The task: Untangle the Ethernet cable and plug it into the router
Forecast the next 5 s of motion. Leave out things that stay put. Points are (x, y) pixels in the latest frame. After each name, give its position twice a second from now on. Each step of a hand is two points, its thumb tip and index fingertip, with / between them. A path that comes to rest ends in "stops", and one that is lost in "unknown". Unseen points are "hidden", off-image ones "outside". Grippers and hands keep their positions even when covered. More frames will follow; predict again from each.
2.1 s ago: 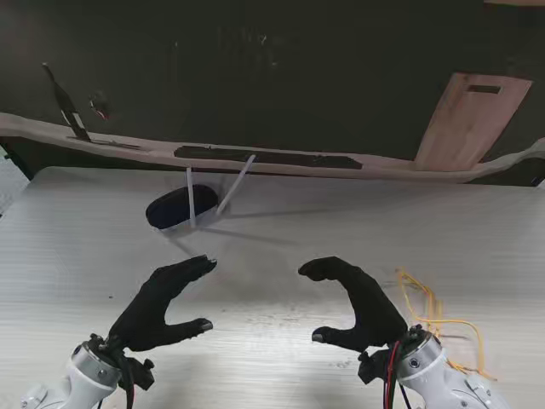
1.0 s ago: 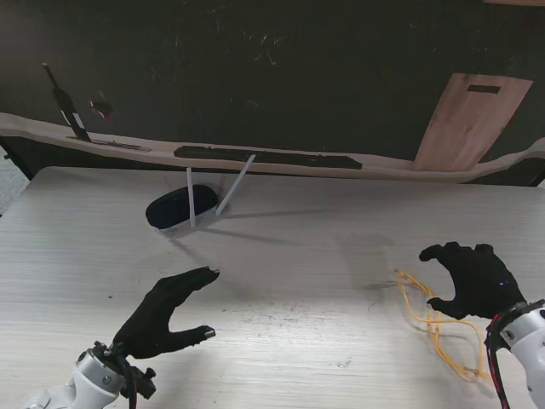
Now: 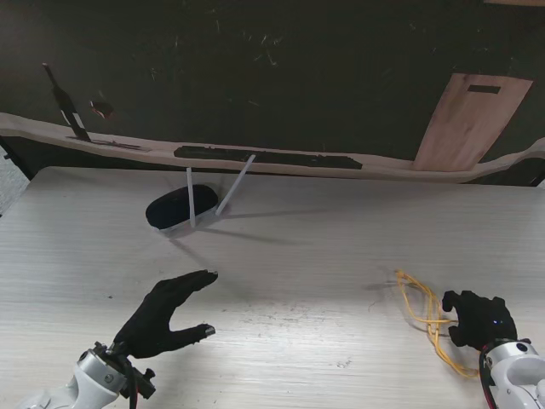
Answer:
yellow Ethernet cable: (438, 325) (431, 319) (399, 290) (354, 269) (278, 259) (245, 270) (230, 284) (217, 291) (208, 303) (206, 314) (222, 301)
left hand: (214, 330)/(216, 273) (215, 329)/(218, 274) (219, 328)/(223, 277) (226, 326)/(228, 273) (236, 321)/(233, 261) (236, 316)/(234, 256) (234, 310)/(235, 256) (231, 295)/(233, 252) (224, 269)/(227, 245) (208, 263)/(211, 249) (196, 264)/(198, 253)
right hand: (450, 331)/(445, 308) (443, 323)/(438, 312) (411, 289)/(407, 280) (366, 263)/(363, 257) (292, 251)/(290, 244) (256, 270)/(257, 262) (236, 297)/(236, 287) (223, 313)/(223, 302) (228, 334)/(228, 322) (249, 342)/(251, 326) (274, 304)/(282, 289)

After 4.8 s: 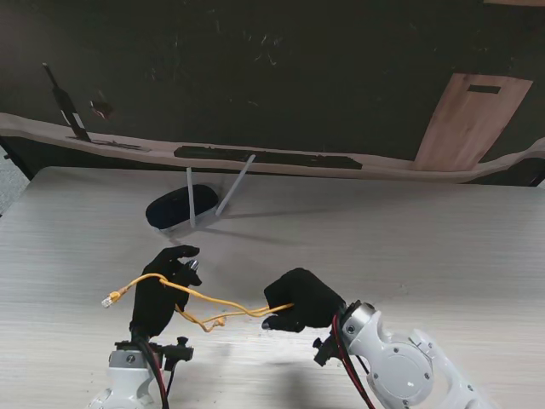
yellow Ethernet cable: (208, 305) (250, 292) (287, 290) (308, 294) (273, 316) (258, 328) (250, 332) (240, 322) (238, 303) (243, 310) (246, 305)
left hand: (196, 262)/(198, 250) (196, 267)/(198, 258) (187, 268)/(185, 249) (191, 277)/(182, 243) (224, 288)/(213, 246) (235, 281)/(234, 256) (225, 268)/(230, 260) (195, 265)/(198, 255) (187, 276)/(190, 266) (186, 279)/(190, 270) (188, 263)/(189, 250)
right hand: (263, 325)/(270, 306) (295, 263)/(307, 256) (306, 254)/(319, 247) (300, 260)/(312, 251) (261, 280)/(272, 269) (241, 289)/(252, 277) (242, 299)/(251, 284) (259, 323)/(263, 297) (291, 300)/(296, 275) (298, 289)/(304, 267) (298, 284)/(303, 264)

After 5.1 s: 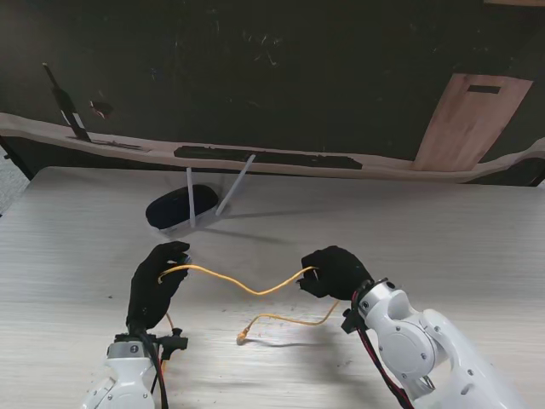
yellow Ethernet cable: (247, 303) (252, 304) (261, 307) (264, 308) (261, 307) (257, 304) (257, 304) (257, 303) (257, 303) (260, 304) (266, 304)
left hand: (188, 260)/(189, 246) (200, 270)/(192, 239) (206, 287)/(202, 246) (202, 279)/(208, 263) (211, 281)/(219, 273) (218, 280)/(225, 272) (224, 278)/(229, 271) (226, 277)/(231, 271) (226, 278)/(230, 270) (221, 281)/(222, 261) (211, 297)/(212, 265)
right hand: (298, 283)/(303, 264) (301, 283)/(307, 266) (302, 280)/(312, 267) (303, 280)/(311, 268) (303, 284)/(304, 265) (297, 290)/(294, 256) (287, 290)/(277, 251) (266, 292)/(253, 251) (252, 288)/(245, 267) (257, 280)/(253, 270) (273, 270)/(271, 263)

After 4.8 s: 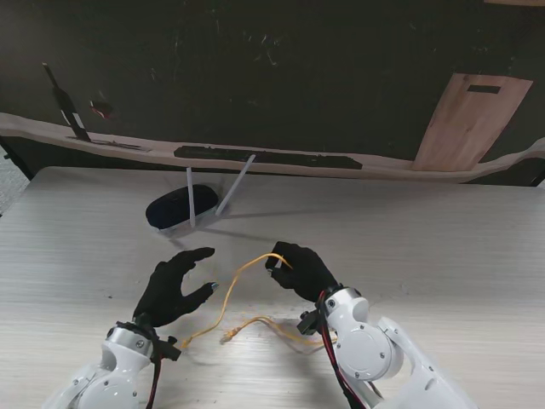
yellow Ethernet cable: (264, 304) (271, 303) (275, 302) (276, 302) (277, 300) (278, 298) (283, 295) (288, 291) (294, 288) (302, 309) (309, 328)
left hand: (216, 285)/(214, 251) (201, 319)/(208, 292) (198, 341)/(210, 318) (207, 344)/(215, 331) (209, 342)/(215, 333) (210, 339)/(215, 331) (216, 329)/(219, 320) (221, 318)/(224, 309) (231, 315)/(233, 304) (233, 312)/(235, 301) (234, 311)/(235, 300)
right hand: (269, 272)/(267, 265) (281, 267)/(279, 261) (288, 265)/(286, 258) (288, 264)/(286, 257) (290, 267)/(291, 250) (291, 272)/(298, 243) (279, 284)/(276, 245) (265, 295)/(253, 247) (243, 299)/(231, 254) (243, 299)/(235, 268) (248, 301)/(246, 286)

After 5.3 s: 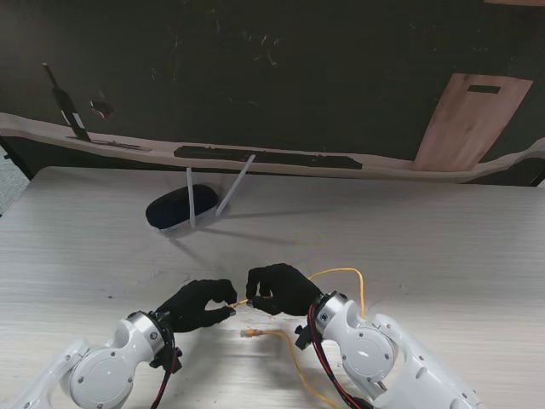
left hand: (234, 311)/(235, 300) (235, 298)/(235, 283) (234, 304)/(234, 281) (236, 308)/(237, 286) (238, 305)/(239, 289) (236, 301)/(238, 290) (232, 297)/(234, 288) stops
right hand: (249, 302)/(249, 295) (257, 298)/(258, 290) (261, 286)/(265, 280) (259, 280)/(263, 273) (258, 281)/(261, 274) (258, 284)/(260, 277) (258, 289)/(257, 281) (253, 298)/(245, 280) (248, 301)/(237, 274) (248, 295)/(240, 277) (247, 295)/(243, 283)

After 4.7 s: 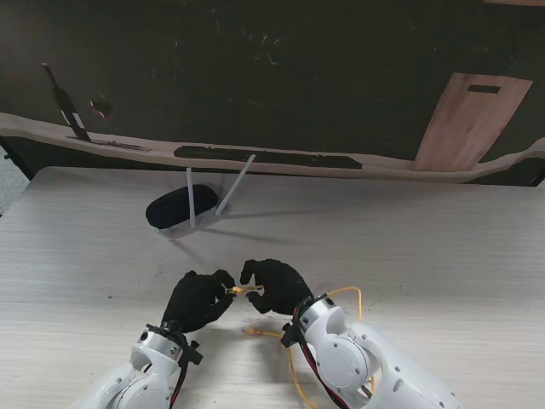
yellow Ethernet cable: (307, 335) (307, 335) (308, 335) (309, 335) (310, 335) (310, 335) (314, 334) (317, 333) (318, 332) stops
left hand: (232, 294)/(233, 285) (232, 295)/(233, 286) (233, 296)/(234, 287) (234, 297)/(235, 287) (234, 297)/(236, 288) (234, 298)/(237, 289) (227, 298)/(229, 283) (193, 302)/(192, 285) (145, 308)/(141, 292) (136, 290)/(129, 261) (162, 255)/(146, 226)
right hand: (248, 295)/(242, 281) (247, 295)/(243, 285) (247, 294)/(244, 286) (248, 293)/(246, 286) (248, 295)/(247, 288) (249, 296)/(248, 289) (259, 289)/(257, 282) (265, 285)/(263, 279) (268, 284)/(265, 277) (268, 284)/(265, 276) (273, 282)/(270, 275)

